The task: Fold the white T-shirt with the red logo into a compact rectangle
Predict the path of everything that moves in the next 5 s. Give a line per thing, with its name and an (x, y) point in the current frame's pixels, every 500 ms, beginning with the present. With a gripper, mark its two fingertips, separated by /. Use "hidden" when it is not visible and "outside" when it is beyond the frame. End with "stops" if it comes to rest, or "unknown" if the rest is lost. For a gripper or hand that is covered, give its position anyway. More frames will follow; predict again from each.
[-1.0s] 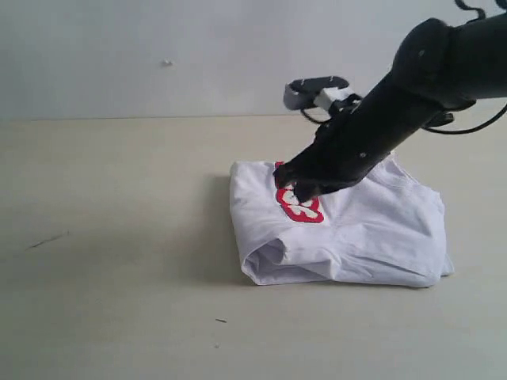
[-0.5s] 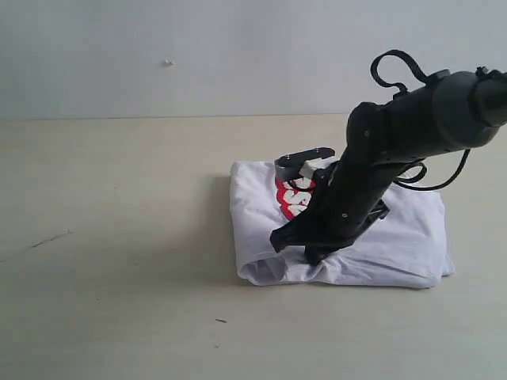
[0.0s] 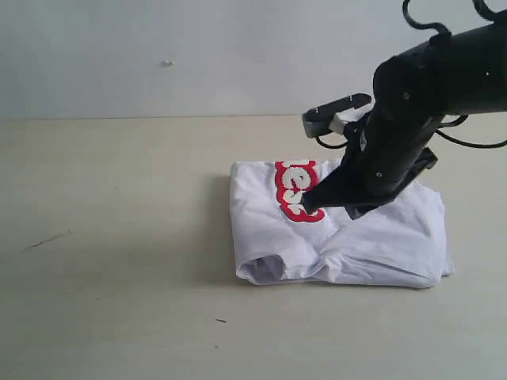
white T-shirt with red logo: (337, 224) (337, 224) (337, 224) (310, 225) (265, 233) (265, 233) (267, 224) stops
robot's right gripper: (347, 214)/(348, 214) (369, 245)/(369, 245) (411, 234)/(412, 233) (328, 206)/(329, 206) (244, 230)/(245, 230) (323, 200)/(324, 200) (320, 167)/(320, 167) (342, 70)/(342, 70) outside outside outside

